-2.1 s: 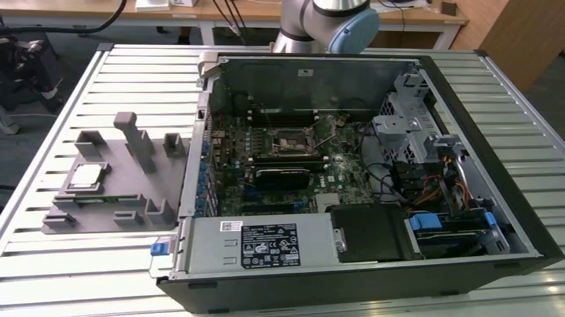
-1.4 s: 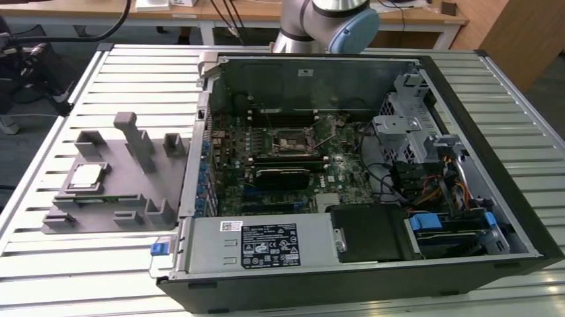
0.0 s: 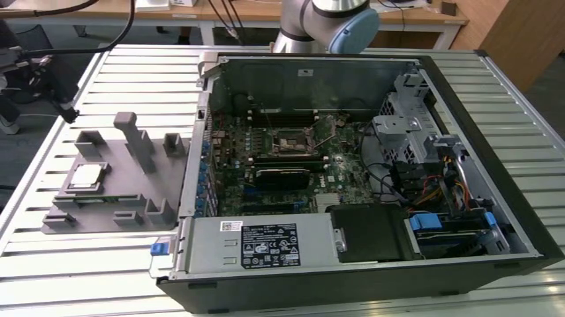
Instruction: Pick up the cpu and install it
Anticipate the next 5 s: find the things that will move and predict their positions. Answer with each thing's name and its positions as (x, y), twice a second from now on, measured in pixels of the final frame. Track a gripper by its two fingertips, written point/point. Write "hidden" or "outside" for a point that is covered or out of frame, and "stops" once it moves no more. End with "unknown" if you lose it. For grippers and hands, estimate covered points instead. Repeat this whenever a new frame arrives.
gripper: (74, 125)/(24, 124) (77, 128)/(27, 128) (80, 132)/(30, 132) (82, 136)/(33, 136) (83, 140)/(34, 140) (84, 142)/(36, 142) (85, 144)/(38, 143) (87, 146)/(40, 145) (88, 147)/(41, 147) (89, 149)/(43, 149) (91, 152)/(45, 151)

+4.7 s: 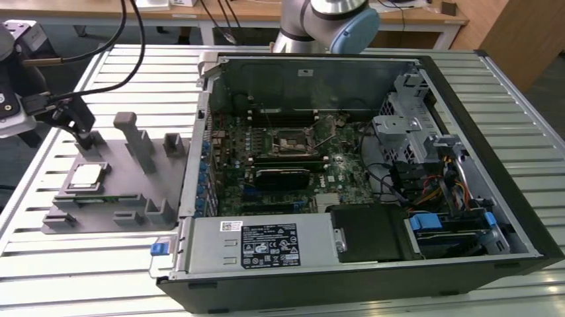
gripper: (90, 150)/(44, 149) (91, 153)/(46, 152) (93, 156)/(48, 155) (95, 162)/(50, 161) (98, 165)/(54, 165) (101, 168)/(57, 168) (102, 170)/(59, 170) (104, 171)/(61, 171) (106, 173)/(63, 173) (107, 174)/(65, 174) (108, 176)/(67, 176)

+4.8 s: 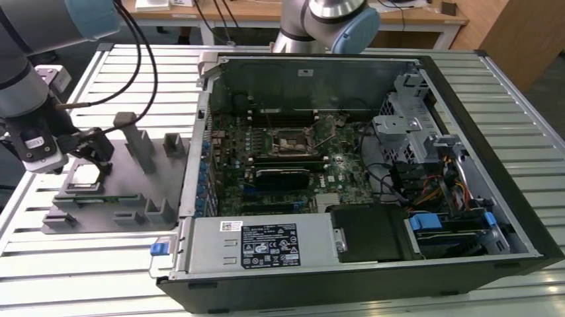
gripper: (108, 175)/(66, 175) (109, 176)/(68, 177) (108, 178)/(72, 178) (107, 179)/(73, 179) (105, 179)/(76, 179) (105, 179)/(75, 179) (103, 180)/(77, 180) (102, 179)/(78, 179) (101, 177)/(76, 177) (99, 175)/(74, 175) (97, 172)/(72, 172)

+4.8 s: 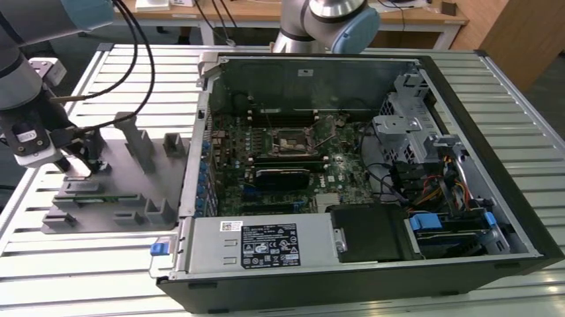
silver square CPU: (79, 169) (77, 167) (75, 166) (74, 164) (72, 162) (71, 161) (69, 159) (68, 157) (67, 155) stops
gripper: (98, 173)/(73, 173) (96, 171)/(71, 171) (94, 169)/(69, 169) (93, 168)/(68, 168) (92, 166)/(67, 166) (91, 164)/(65, 164) (90, 162)/(64, 162) (89, 160)/(63, 160) stops

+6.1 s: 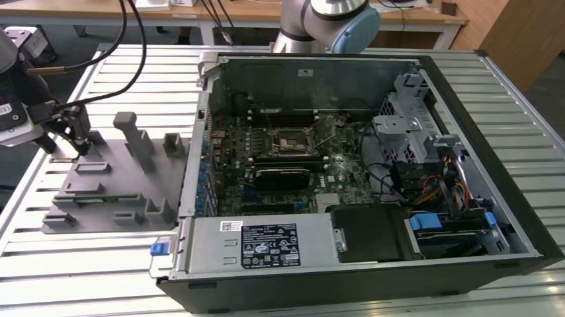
silver square CPU: (64, 151) (64, 150) (64, 149) (63, 148) (62, 147) (61, 146) (60, 144) (59, 143) (58, 142) stops
gripper: (86, 155)/(59, 155) (85, 154)/(59, 154) (85, 153)/(58, 153) (84, 152)/(57, 152) (83, 151)/(56, 151) (82, 150)/(55, 150) (82, 149)/(54, 149) (81, 148)/(54, 148) (80, 147)/(52, 147) stops

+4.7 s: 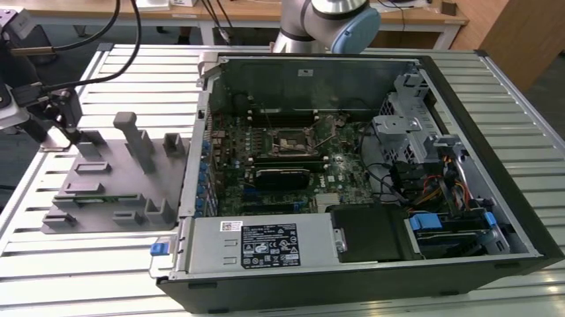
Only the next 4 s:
silver square CPU: (56, 140) (55, 138) (53, 137) (52, 134) (50, 133) (48, 131) (47, 128) (45, 126) (43, 123)
gripper: (78, 145)/(51, 144) (77, 143)/(49, 143) (76, 141)/(48, 141) (74, 139)/(46, 139) (73, 137)/(45, 137) (72, 136)/(43, 135) (71, 134)/(42, 133) (69, 132)/(40, 131) (68, 129)/(39, 129)

